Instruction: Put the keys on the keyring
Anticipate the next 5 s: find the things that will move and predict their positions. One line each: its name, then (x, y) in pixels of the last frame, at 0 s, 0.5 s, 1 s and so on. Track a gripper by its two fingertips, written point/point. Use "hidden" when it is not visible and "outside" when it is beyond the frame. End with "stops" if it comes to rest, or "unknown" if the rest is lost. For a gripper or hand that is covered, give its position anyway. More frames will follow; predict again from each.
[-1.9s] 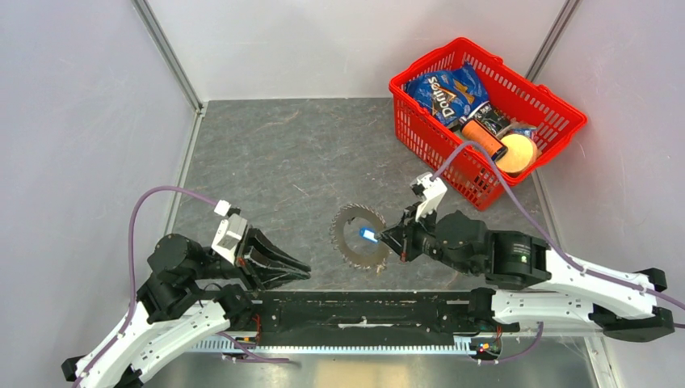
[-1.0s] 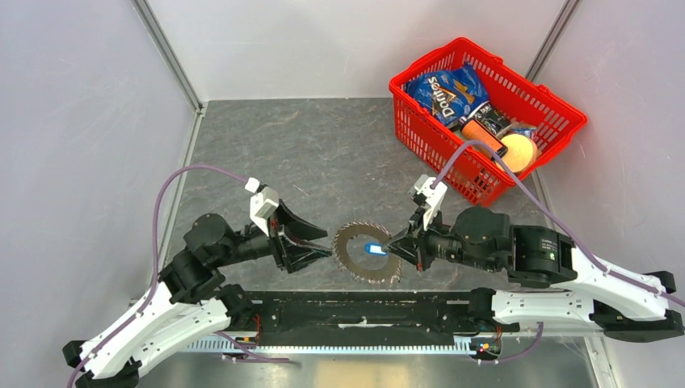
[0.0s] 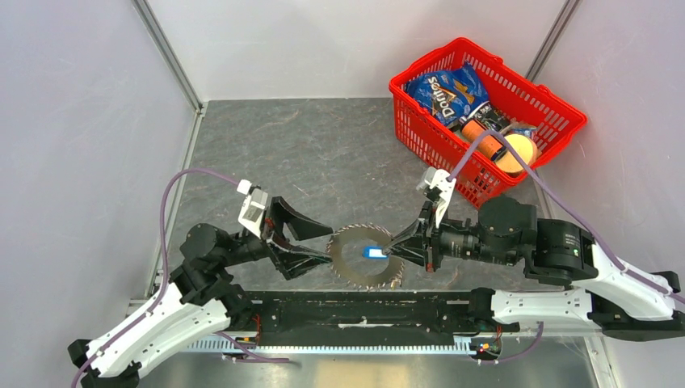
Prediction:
metal ring disc with keyrings: (365, 256) (361, 256) (361, 257) (360, 254) (358, 246) (355, 239) (354, 235) (352, 235) stops
robot's left gripper: (333, 230)/(333, 255) (337, 244)/(337, 244) (339, 245)/(339, 245) (338, 245)/(338, 245) (330, 233)/(330, 233) (329, 228)/(329, 228) (328, 226)/(328, 226) (326, 226)/(326, 226) (324, 227)/(324, 227) stops
robot's right gripper: (384, 246)/(384, 246) (379, 244)/(379, 244) (379, 239)/(392, 219) (390, 236)/(403, 215) (401, 247)/(412, 225) (392, 265)/(401, 243) (392, 266)/(400, 248) (386, 258)/(391, 246) (397, 248)/(397, 248) (403, 246)/(403, 246) (410, 254)/(410, 254)

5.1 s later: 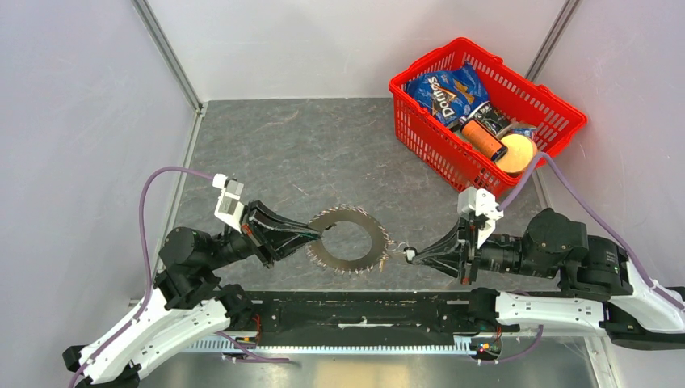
metal ring disc with keyrings: (348, 240) (346, 239) (345, 240) (345, 240) (345, 239) (345, 237) (345, 235) (344, 235) (342, 236) (338, 236) (335, 234)
robot's left gripper: (321, 230)/(321, 230) (319, 230)/(319, 230) (319, 230)/(319, 230) (316, 229)/(316, 229) (317, 228)/(317, 228) (317, 227)/(317, 227) (316, 226)/(316, 226) (316, 226)/(316, 226) (314, 228)/(314, 228) (310, 228)/(310, 228) (306, 229)/(306, 229)
robot's right gripper: (411, 256)/(411, 256) (409, 259)/(409, 259) (405, 261)/(405, 261) (404, 264)/(406, 253) (393, 256)/(394, 242) (392, 268)/(394, 250) (384, 267)/(387, 248) (382, 255)/(383, 247) (385, 246)/(385, 246) (400, 242)/(400, 242) (401, 237)/(401, 237)

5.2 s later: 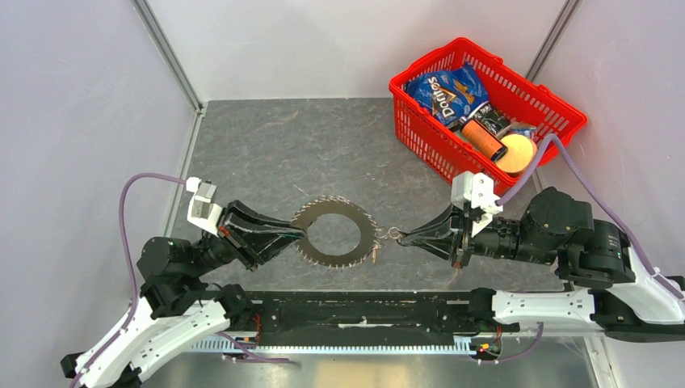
metal ring disc with keyrings: (334, 233) (415, 267) (362, 244) (368, 260) (356, 237) (348, 218) (354, 233) (354, 234) (350, 223) (351, 232) (346, 239)
key with blue tag: hidden (378, 254) (339, 213) hidden hidden hidden hidden hidden hidden hidden hidden
robot's left gripper: (304, 226)/(304, 229) (296, 223)/(296, 229) (311, 219)/(312, 226) (328, 216)/(329, 224) (336, 213)/(337, 222) (336, 210)/(340, 220) (337, 204)/(343, 214) (340, 202)/(344, 214) (343, 206)/(345, 211) (346, 209)/(346, 209) (341, 225)/(341, 225)
robot's right gripper: (402, 235)/(402, 235) (402, 230)/(402, 230) (387, 233)/(387, 233) (381, 231)/(381, 231) (367, 221)/(367, 221) (363, 209)/(363, 209) (359, 210)/(359, 210) (356, 208)/(356, 208) (354, 206)/(354, 206) (355, 208)/(355, 208) (357, 216)/(357, 216)

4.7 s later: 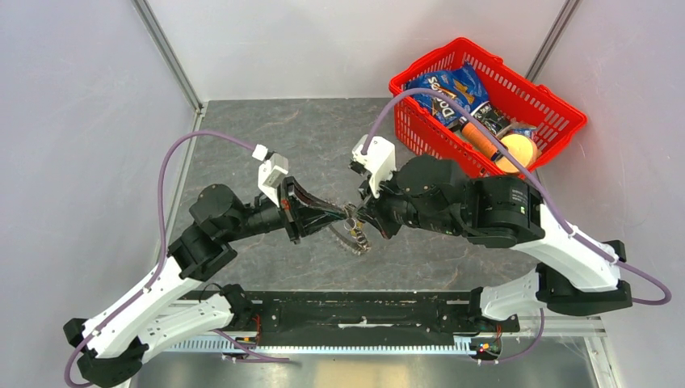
metal ring disc with keyrings: (347, 230) (345, 246) (344, 255) (341, 261) (340, 270) (333, 277) (331, 282) (331, 284) (330, 282) (330, 265) (326, 264)
robot's left gripper: (346, 213)/(346, 213) (337, 231)/(337, 231) (335, 235)/(335, 235) (334, 246)/(334, 246) (330, 256)/(330, 256) (326, 262)/(326, 262) (323, 264)/(323, 264) (323, 266)/(323, 266) (327, 248)/(325, 256) (329, 235)/(330, 243) (328, 240)/(328, 250)
robot's right gripper: (356, 210)/(356, 210) (356, 224)/(356, 224) (361, 242)/(366, 227) (361, 242)/(364, 219) (350, 259)/(347, 233) (335, 264)/(331, 240) (327, 257)/(326, 252) (328, 261)/(328, 261) (334, 259)/(334, 259) (338, 244)/(338, 244) (331, 249)/(331, 249)

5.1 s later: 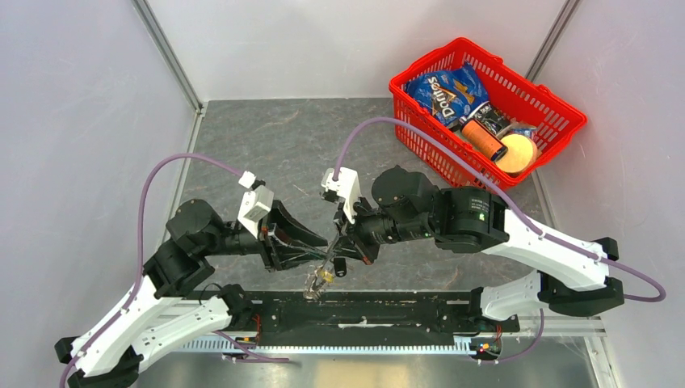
metal ring disc with keyrings: (324, 266) (323, 274) (326, 280) (325, 283) (324, 274) (322, 257) (323, 251) (323, 249) (323, 247) (317, 245) (317, 242)
robot's left gripper: (328, 243)/(328, 253) (330, 256)/(329, 259) (329, 261)/(329, 261) (329, 266)/(329, 266) (326, 253)/(326, 253) (325, 231)/(325, 231) (324, 224)/(324, 224) (320, 222)/(320, 222) (318, 219)/(318, 219) (313, 214)/(313, 214) (314, 212)/(314, 212)
robot's right gripper: (330, 251)/(330, 251) (330, 258)/(330, 258) (331, 261)/(331, 261) (330, 265)/(330, 264) (332, 255)/(336, 237) (325, 240)/(330, 223) (322, 226)/(326, 218) (326, 217)/(326, 217) stops

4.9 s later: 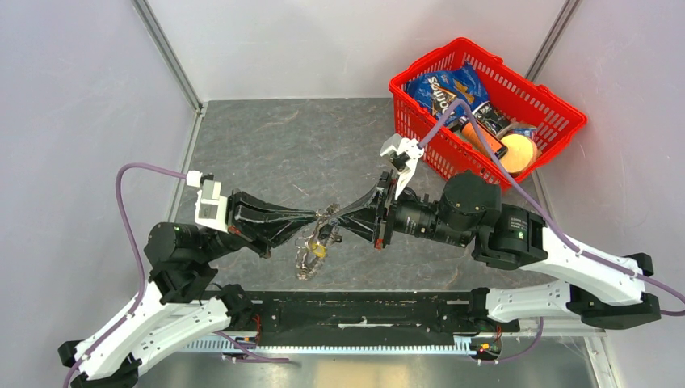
metal ring disc with keyrings: (317, 242) (319, 243) (342, 246) (325, 248) (329, 258) (336, 261) (338, 253) (337, 251) (344, 240) stops
robot's left gripper: (314, 212)/(314, 212) (312, 213)/(312, 213) (296, 215)/(296, 215) (318, 208)/(319, 219) (327, 210)/(328, 223) (334, 217)/(334, 229) (334, 219)/(334, 232) (332, 220)/(332, 233) (326, 215)/(328, 227) (325, 210)/(327, 222) (331, 208)/(333, 219)
robot's right gripper: (331, 215)/(331, 215) (332, 214)/(332, 214) (343, 209)/(343, 209) (338, 213)/(338, 213) (339, 225)/(339, 225) (339, 228)/(339, 228) (335, 226)/(335, 226) (334, 224)/(334, 224) (336, 218)/(336, 218) (338, 209)/(338, 209) (337, 208)/(337, 208)

